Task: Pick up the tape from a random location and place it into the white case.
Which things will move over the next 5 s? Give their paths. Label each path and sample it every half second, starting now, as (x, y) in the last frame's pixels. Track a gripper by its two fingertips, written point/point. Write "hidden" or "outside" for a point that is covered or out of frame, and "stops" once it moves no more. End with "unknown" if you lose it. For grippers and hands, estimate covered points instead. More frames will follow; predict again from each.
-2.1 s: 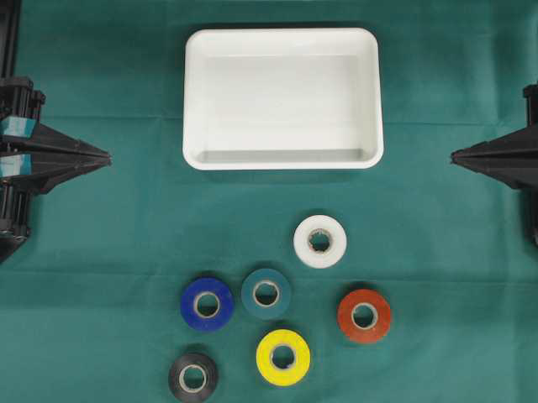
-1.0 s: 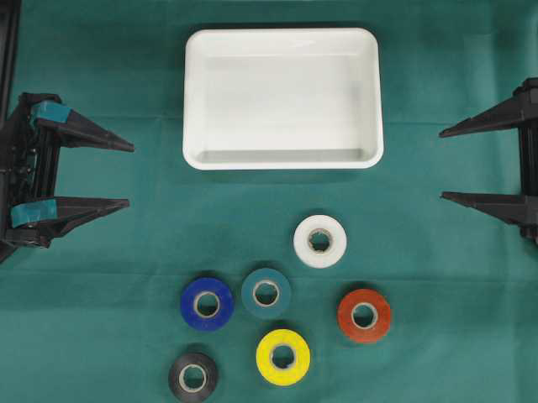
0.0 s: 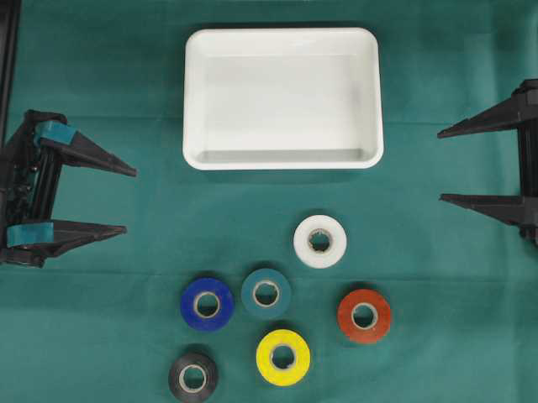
left gripper: (137, 173)/(127, 229) (186, 180)/(178, 236) (241, 185)/(234, 241) (297, 190)/(291, 246) (351, 195)/(347, 251) (341, 204)/(338, 259) (331, 201)/(328, 258) (331, 202)/(328, 258) (331, 203)/(328, 258) (330, 206)/(327, 261) (328, 211)/(324, 265)
right gripper: (437, 136)/(439, 197) (434, 137)/(436, 198) (431, 138)/(433, 199) (428, 140)/(430, 200) (425, 141)/(427, 201) (424, 141)/(426, 202) (419, 144)/(423, 202) (419, 144)/(422, 203) (419, 144)/(421, 203) (417, 145)/(420, 204) (413, 147)/(416, 205)

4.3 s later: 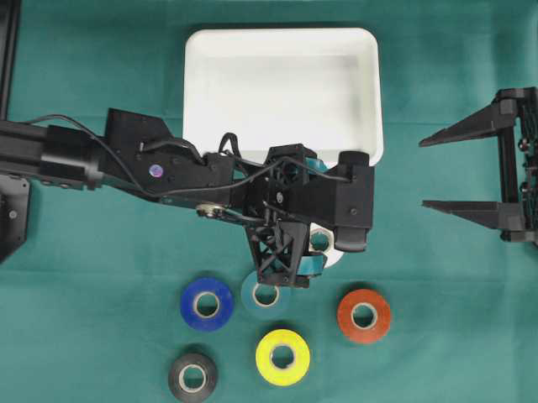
white tape roll: (319, 241) (319, 241) (319, 241) (319, 241) (319, 241) (319, 241) (319, 240) (319, 239) (319, 220) stops
left gripper: (331, 204)/(328, 259) (329, 209)/(325, 263) (326, 214)/(322, 268) (324, 217)/(320, 268) (323, 218)/(319, 264) (323, 218)/(319, 264) (322, 217)/(318, 263) (322, 212)/(317, 261) (321, 196)/(316, 254) (321, 190)/(315, 250) (320, 190)/(313, 250)
right gripper: (419, 144)/(421, 203) (414, 146)/(417, 205) (410, 149)/(413, 206) stops

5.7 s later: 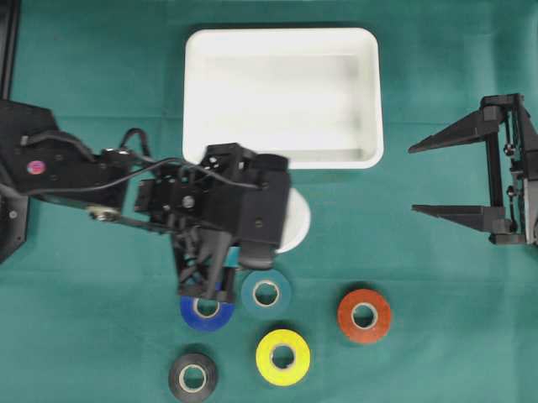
white tape roll: (277, 218) (260, 217) (258, 131) (245, 48) (247, 29) (248, 32) (252, 43) (256, 54) (267, 80) (268, 93) (268, 95)
left gripper: (281, 187)/(274, 251) (266, 184)/(260, 252) (266, 100)/(272, 164) (251, 19)/(267, 82) (250, 2)/(267, 61) (251, 4)/(268, 63) (254, 15)/(270, 72) (257, 27)/(273, 82) (265, 56)/(283, 103) (264, 71)/(281, 115) (264, 71)/(282, 118)

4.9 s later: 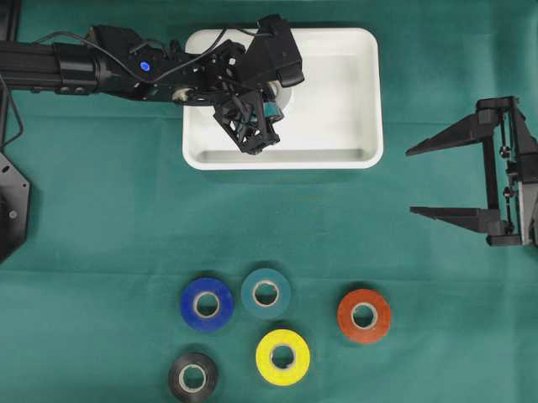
left gripper: (264, 71)/(282, 116) (264, 70)/(285, 126) (264, 56)/(285, 114) (269, 74)/(286, 130) (274, 125)/(282, 181) (233, 132)/(238, 187) (166, 124)/(167, 181) (118, 129)/(118, 184) (107, 133)/(107, 188) stops
right gripper: (405, 154)/(409, 209) (405, 154)/(409, 209) (405, 154)/(409, 209) (405, 154)/(409, 209) (406, 153)/(409, 209) (407, 152)/(411, 209) (408, 151)/(412, 208) (409, 151)/(413, 208) (409, 152)/(413, 208) (410, 173)/(418, 230) (413, 221)/(431, 275)

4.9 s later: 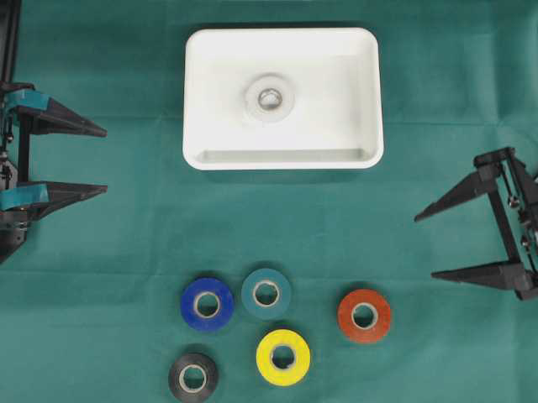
right gripper: (414, 220)/(431, 275) (413, 225)/(430, 279) (372, 268)/(393, 321) (331, 312)/(355, 364) (287, 353)/(312, 401) (284, 353)/(307, 401) (280, 353)/(302, 401) (277, 353)/(297, 401) (276, 354)/(296, 401) (275, 347)/(294, 396) (275, 340)/(292, 389)

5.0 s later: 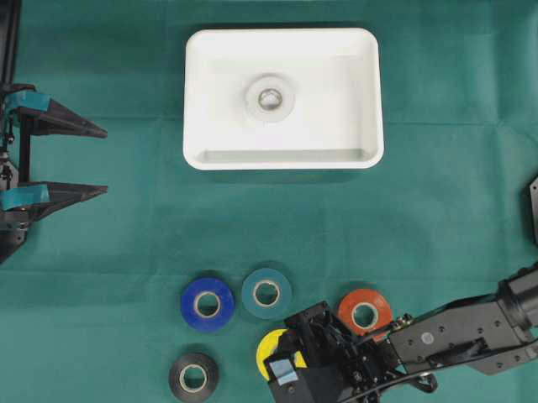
yellow tape roll: (282, 357) (282, 357) (282, 357) (283, 353) (284, 353) (288, 351) (292, 350) (300, 346) (309, 332) (310, 308) (308, 282)
right gripper: (275, 340)/(292, 390) (276, 336)/(291, 386) (276, 334)/(291, 384) (277, 332)/(291, 377) (277, 331)/(292, 377) (281, 327)/(296, 376) (286, 324)/(301, 378) (292, 318)/(310, 377) (302, 302)/(319, 366) (303, 276)/(318, 343) (301, 248)/(315, 318)

